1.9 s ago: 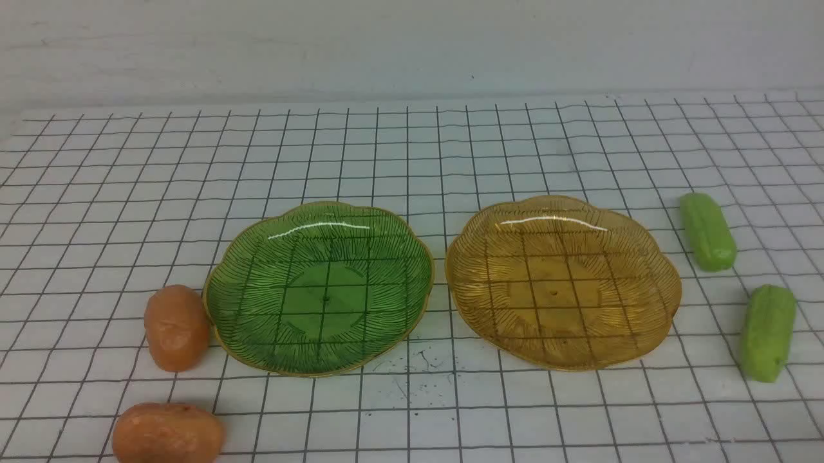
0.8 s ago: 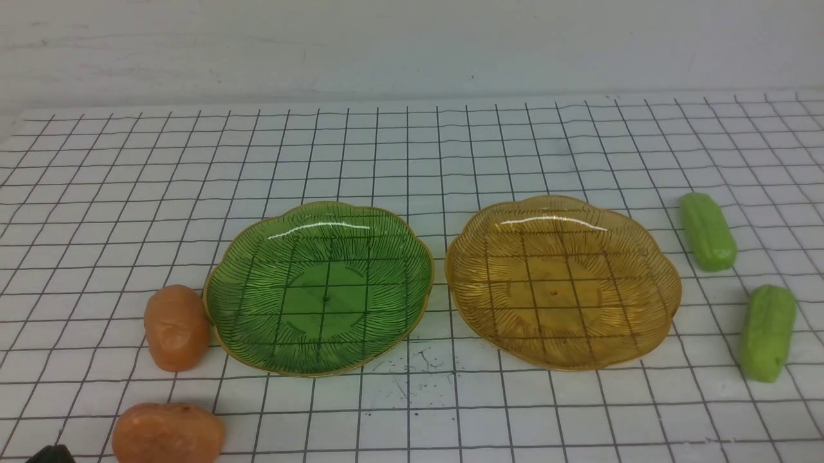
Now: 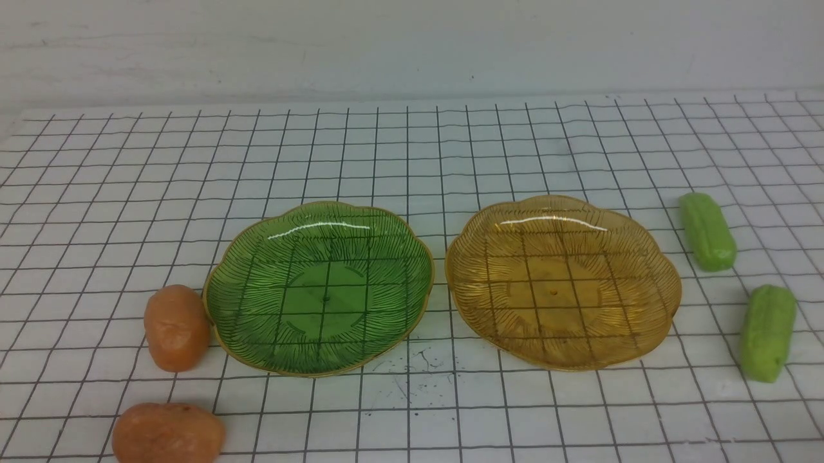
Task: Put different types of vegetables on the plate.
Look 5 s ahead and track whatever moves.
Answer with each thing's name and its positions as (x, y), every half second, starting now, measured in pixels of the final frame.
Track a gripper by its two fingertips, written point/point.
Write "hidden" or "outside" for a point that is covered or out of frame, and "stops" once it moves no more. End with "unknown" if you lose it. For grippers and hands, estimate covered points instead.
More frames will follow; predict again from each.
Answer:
brown potato: (176, 327) (176, 327) (176, 327) (175, 327) (172, 327) (168, 327) (247, 219) (444, 216) (564, 267) (591, 297) (563, 306)
robot's left gripper: outside (99, 431)/(99, 431) (100, 359)/(100, 359) (119, 326)/(121, 325) (129, 322)/(187, 309) (143, 334)/(197, 322) (130, 249)/(183, 236) (494, 215)/(544, 222) (522, 263)/(578, 270) (424, 220)/(434, 220) (153, 262)/(153, 262)

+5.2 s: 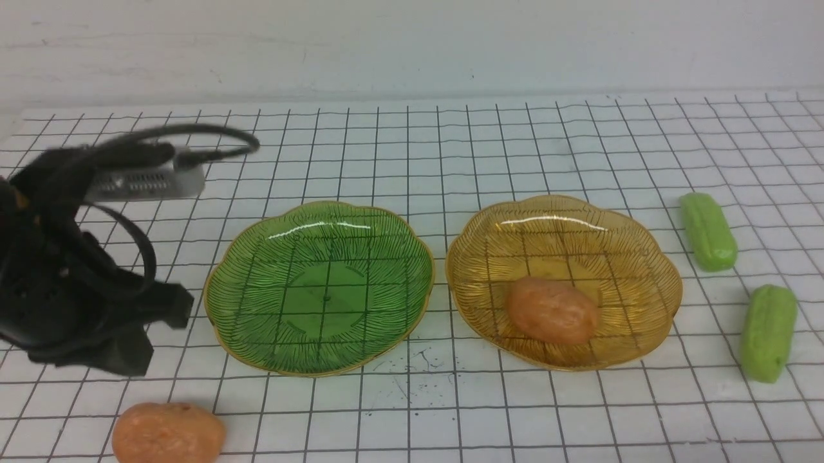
brown potato: (167, 435) (167, 435) (167, 435) (167, 435) (156, 435) (315, 343) (474, 251) (495, 276) (501, 292) stops
robot's left gripper: (141, 356)/(141, 356) (149, 393)/(162, 403) (172, 378)/(202, 424) (185, 392)/(195, 446) (178, 407)/(186, 459) (208, 373)/(224, 413) (469, 217)/(512, 241) (490, 253)/(536, 259) (493, 233)/(546, 240) (389, 146)/(390, 146) (160, 50)/(160, 50)
robot's right gripper: outside outside outside outside outside outside outside outside (759, 460)/(759, 460) outside outside

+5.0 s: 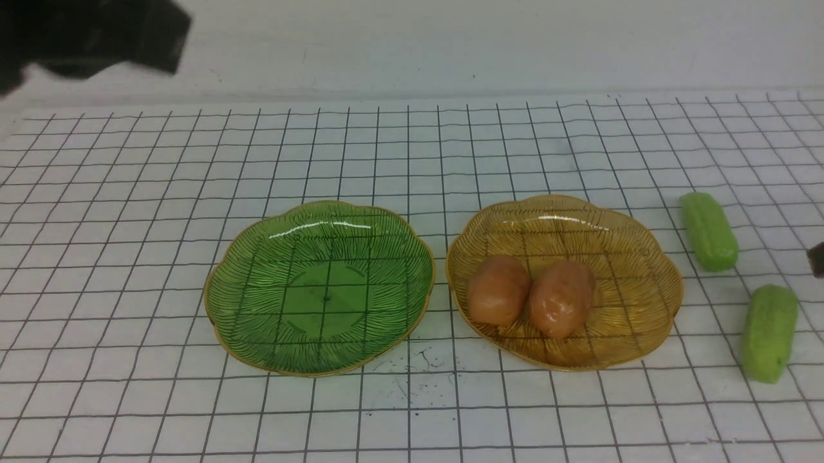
green gourd: (769, 333) (769, 333) (769, 333) (727, 238) (439, 240) (312, 283) (287, 297) (277, 301) (276, 301) (270, 305) (270, 305)
green gourd: (708, 232) (708, 232) (708, 232) (708, 232) (708, 232) (708, 232) (708, 232) (708, 232) (713, 216) (559, 166) (388, 232)
robot's left gripper: (160, 50)/(160, 50) (72, 369)/(72, 369) (45, 403)/(45, 403) (42, 400)/(42, 400) (33, 389)/(33, 389) (17, 427)/(17, 427) outside outside outside stops
robot's right gripper: outside (800, 299)/(813, 304) (730, 324)/(791, 353) (702, 231)/(736, 252) (389, 224)/(422, 234) (320, 234)/(363, 250) (623, 143)/(628, 144) (700, 204)/(754, 207) (692, 246)/(728, 249) (564, 108)/(600, 122) (336, 247)/(378, 243)

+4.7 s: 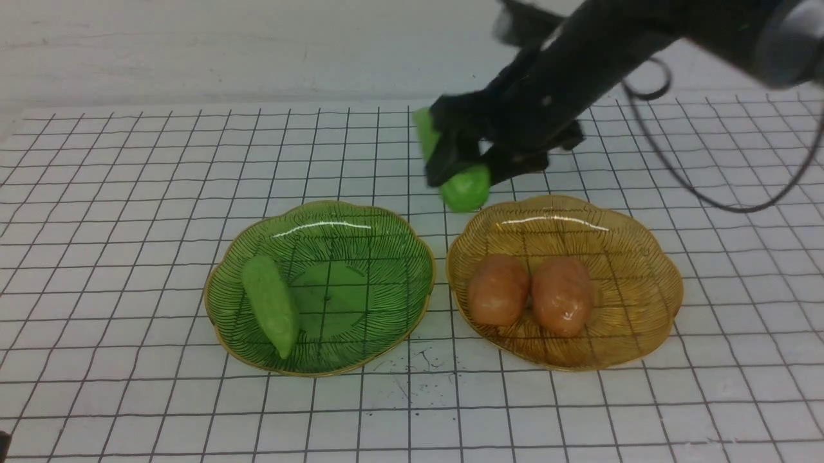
green gourd: (451, 158) (346, 282) (342, 299) stops
robot's left gripper: outside outside outside outside (51, 374)/(51, 374) (74, 382)/(74, 382) (74, 382)/(74, 382) (81, 354)/(81, 354) (62, 455)/(62, 455) outside outside
robot's right gripper: (433, 177)/(470, 180) (331, 257)/(384, 252) (470, 84)/(492, 80) outside outside outside stops

